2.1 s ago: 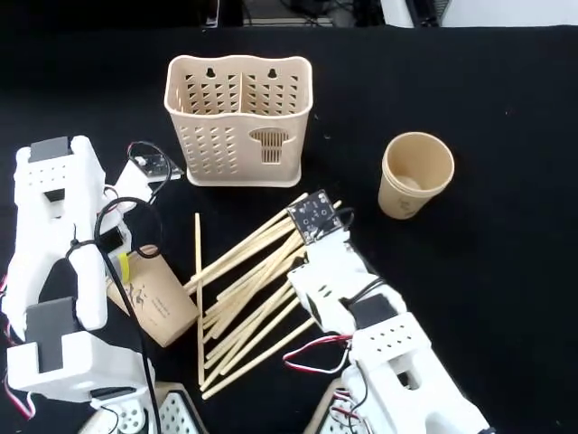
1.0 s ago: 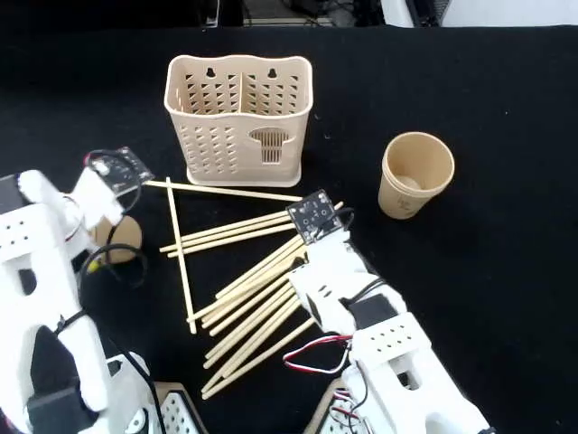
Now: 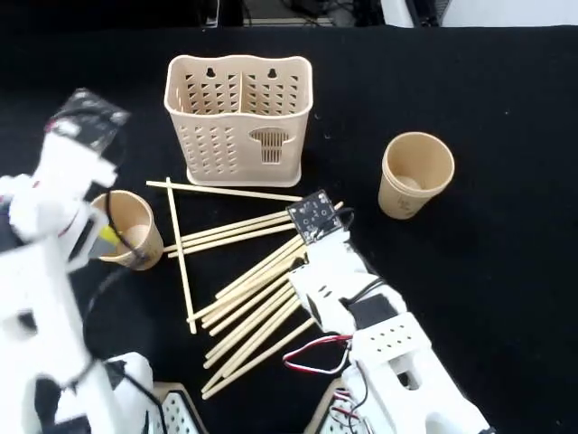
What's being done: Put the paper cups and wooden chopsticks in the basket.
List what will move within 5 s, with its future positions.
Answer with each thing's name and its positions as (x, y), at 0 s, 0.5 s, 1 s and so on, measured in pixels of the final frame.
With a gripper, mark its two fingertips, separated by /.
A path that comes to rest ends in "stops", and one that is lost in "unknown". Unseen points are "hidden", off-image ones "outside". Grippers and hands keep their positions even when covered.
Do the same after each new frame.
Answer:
brown paper cup: (125, 231) (121, 231) (121, 231) (121, 231) (123, 241) (109, 242) (257, 159) (416, 123) (420, 137) (418, 166) (418, 168)
left gripper: (118, 241)/(93, 245) (101, 316)/(88, 320) (102, 334)/(93, 338) (97, 325)/(89, 331) stops
right gripper: (305, 274)/(313, 269) (298, 250)/(308, 245) (215, 226)/(230, 213) (152, 230)/(172, 213) (142, 230)/(154, 220) (131, 223)/(141, 214) (284, 140)/(301, 133) (443, 122)/(456, 124) (440, 134)/(452, 136) (435, 142)/(458, 145) (431, 160)/(456, 162)

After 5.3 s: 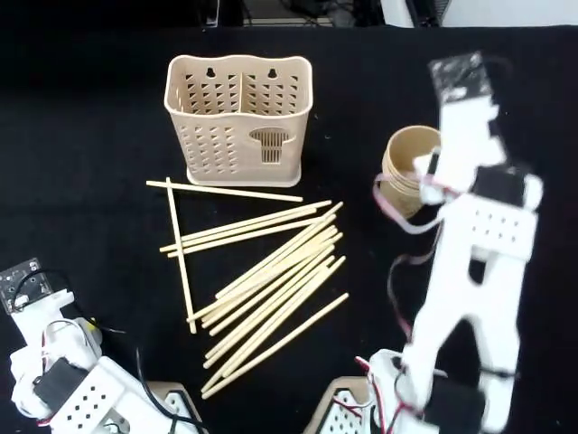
brown paper cup: (418, 168) (418, 168) (418, 168) (418, 168) (416, 172) (412, 178) (410, 182) (415, 175) (419, 170) (416, 169) (413, 167)
stack of brown paper cups: (415, 175) (415, 175) (415, 175) (415, 175) (413, 178) (411, 183) (409, 186) (411, 181) (413, 177) stops
right gripper: (428, 170)/(454, 172) (404, 208)/(430, 208) (397, 217)/(424, 217) (395, 219)/(421, 219) (396, 213)/(423, 213) (398, 203)/(426, 203) (401, 194)/(429, 194) (408, 182)/(438, 182) (415, 171)/(446, 171) (420, 166)/(450, 168) (424, 161)/(454, 164)

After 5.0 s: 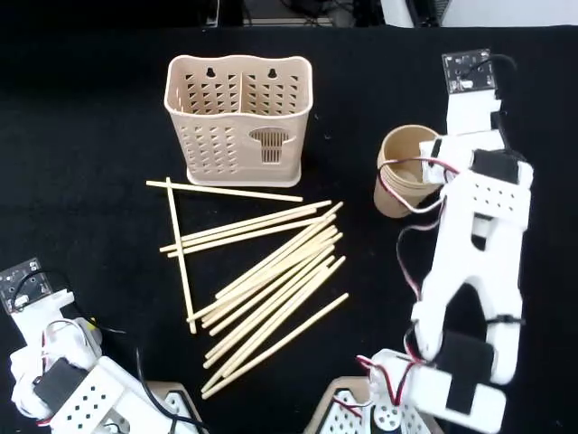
brown paper cup: (413, 167) (411, 167) (411, 142) (375, 88) (337, 70) (304, 57) (293, 67) (275, 83) (262, 92) stops
stack of brown paper cups: (409, 175) (408, 175) (409, 146) (374, 90) (336, 73) (304, 61) (292, 70) (275, 87) (261, 99) (260, 102) (258, 103)
beige plastic basket: (239, 120) (239, 120) (239, 120) (239, 120) (239, 120) (239, 120) (234, 121) (224, 124) stops
left gripper: (96, 324)/(88, 330) (96, 324)/(88, 330) (77, 290)/(65, 298) (57, 204)/(23, 228) (118, 133)/(71, 147) (172, 79)/(119, 88) (182, 96)/(150, 103) (173, 105)/(158, 108) (173, 108)/(159, 111) (173, 108)/(159, 111) (172, 103)/(156, 107)
right gripper: (424, 161)/(454, 164) (424, 170)/(438, 172) (431, 142)/(444, 142) (406, 72)/(424, 70) (366, 54)/(385, 51) (332, 41)/(351, 37) (318, 52)/(336, 48) (299, 72)/(315, 68) (283, 92)/(298, 87) (280, 96)/(300, 89) (304, 89)/(330, 82)

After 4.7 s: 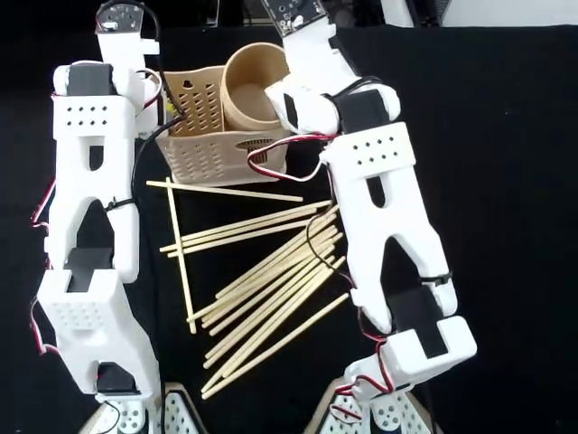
left gripper: (172, 108)/(159, 111) (171, 99)/(154, 104) (170, 89)/(150, 96) (164, 77)/(111, 89) (91, 77)/(35, 100) (66, 140)/(14, 164) (117, 236)/(69, 249) (135, 277)/(90, 285) (140, 294)/(98, 300) stops
right gripper: (278, 98)/(302, 89) (322, 83)/(350, 76) (366, 68)/(397, 63) (377, 79)/(408, 73) (383, 91)/(414, 86) (373, 115)/(404, 109) (317, 199)/(346, 185) (291, 228)/(317, 205) (279, 238)/(303, 207) (280, 244)/(300, 211) (283, 251)/(298, 221)

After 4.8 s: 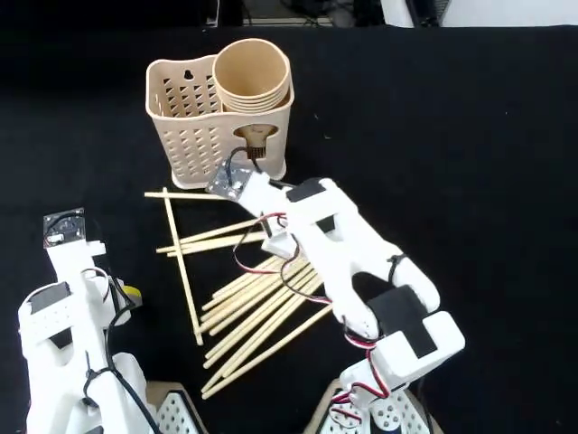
wooden chopstick: (182, 266) (181, 265) (181, 265) (181, 265) (180, 265) (180, 266) (179, 266) (175, 268) (169, 271) stops
wooden chopstick: (223, 197) (223, 197) (223, 197) (223, 197) (223, 197) (224, 198) (224, 198) (219, 209) (225, 213) (234, 211) (236, 211)
wooden chopstick: (279, 255) (278, 258) (278, 259) (278, 259) (277, 261) (276, 264) (275, 268) stops
wooden chopstick: (270, 302) (269, 302) (269, 302) (269, 302) (269, 304) (269, 308) (269, 312) stops
wooden chopstick: (269, 312) (268, 312) (268, 312) (268, 312) (268, 316) (266, 322) (265, 328) stops
right gripper: (282, 250)/(298, 219) (285, 252)/(299, 225) (277, 249)/(290, 222) (266, 238)/(281, 210) (262, 231)/(277, 202) (261, 229)/(274, 199) (260, 228)/(271, 196) (260, 226)/(269, 195) (262, 230)/(271, 211) (262, 239)/(273, 216) (260, 236)/(270, 215)

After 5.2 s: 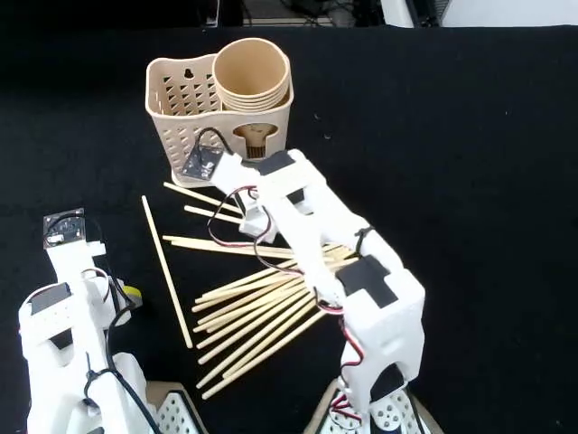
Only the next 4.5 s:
wooden chopstick: (236, 211) (236, 214) (231, 212) (208, 176) (185, 141) (167, 78) (163, 58) (158, 57) (173, 94) (175, 101)
wooden chopstick: (260, 227) (261, 224) (259, 224) (242, 195) (226, 167) (198, 107) (185, 84) (175, 88) (189, 119) (191, 126)
right gripper: (258, 234)/(268, 215) (261, 230)/(266, 222) (258, 227)/(263, 220) (239, 198)/(245, 191) (221, 168)/(227, 161) (180, 101)/(190, 92) (142, 48)/(153, 41) (142, 41)/(157, 36) (149, 51)/(179, 42) (190, 108)/(225, 90)

